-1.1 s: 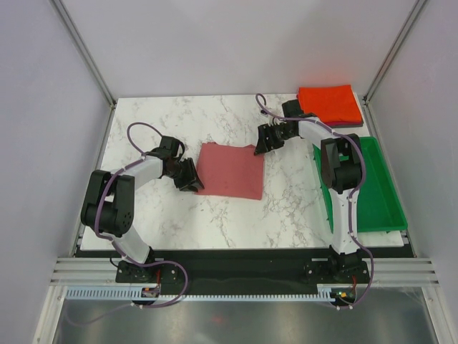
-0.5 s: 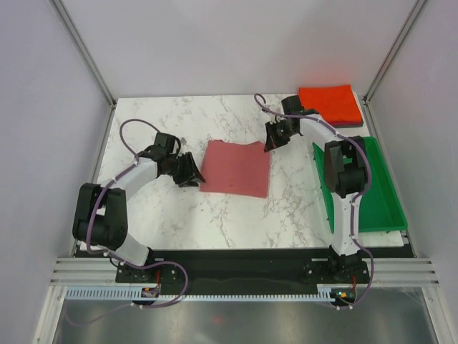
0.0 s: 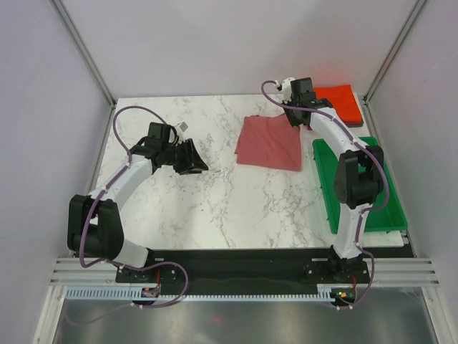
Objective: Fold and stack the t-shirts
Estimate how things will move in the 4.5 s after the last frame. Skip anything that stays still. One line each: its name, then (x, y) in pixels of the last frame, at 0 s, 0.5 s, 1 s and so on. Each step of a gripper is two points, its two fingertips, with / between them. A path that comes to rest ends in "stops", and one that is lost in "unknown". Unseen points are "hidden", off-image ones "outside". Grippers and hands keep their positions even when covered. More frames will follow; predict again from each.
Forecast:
folded dusty pink t-shirt: (270, 143) (287, 124) (301, 116) (315, 109) (326, 104) (331, 104) stops
robot's left gripper: (202, 171)/(207, 168) (203, 172)/(208, 169) (204, 172)/(209, 170) (204, 172)/(209, 170) (204, 172)/(210, 170) (204, 172)/(210, 170) (204, 172)/(209, 170) (199, 156)/(207, 156) (191, 168)/(205, 172) (187, 173)/(201, 178)
robot's right gripper: (295, 120)/(295, 120) (309, 99)/(309, 99) (328, 92)/(328, 92) (350, 86)/(350, 86) (362, 70)/(362, 70) (358, 73)/(362, 71) (351, 77)/(372, 72) (319, 80)/(346, 83) (302, 154)/(323, 160) (303, 160)/(323, 166)

